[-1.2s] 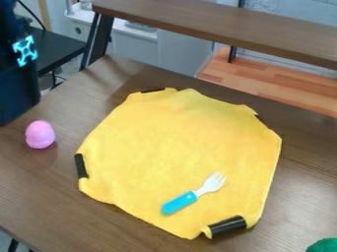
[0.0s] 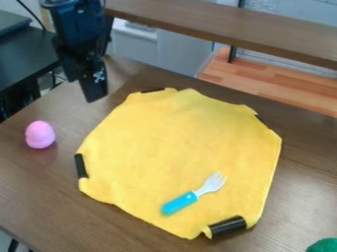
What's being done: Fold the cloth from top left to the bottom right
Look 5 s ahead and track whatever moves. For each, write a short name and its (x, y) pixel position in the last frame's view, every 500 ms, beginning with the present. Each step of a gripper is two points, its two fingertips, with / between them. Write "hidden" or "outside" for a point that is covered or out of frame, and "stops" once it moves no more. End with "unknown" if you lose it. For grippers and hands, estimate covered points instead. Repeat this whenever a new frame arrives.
yellow cloth: (180, 157) (180, 157) (180, 157) (180, 157) (180, 157) (180, 157) (180, 156) (180, 155) (179, 154) (179, 156) (184, 169)
black robot gripper: (97, 98)/(73, 79) (117, 93)/(96, 75) (138, 89)/(118, 71) (144, 95)/(127, 78) (143, 98)/(127, 82) (145, 100)/(132, 86) (145, 101)/(137, 93) (147, 102)/(142, 98) (158, 100)/(153, 96) (171, 110)/(165, 105) (191, 166)/(184, 159)

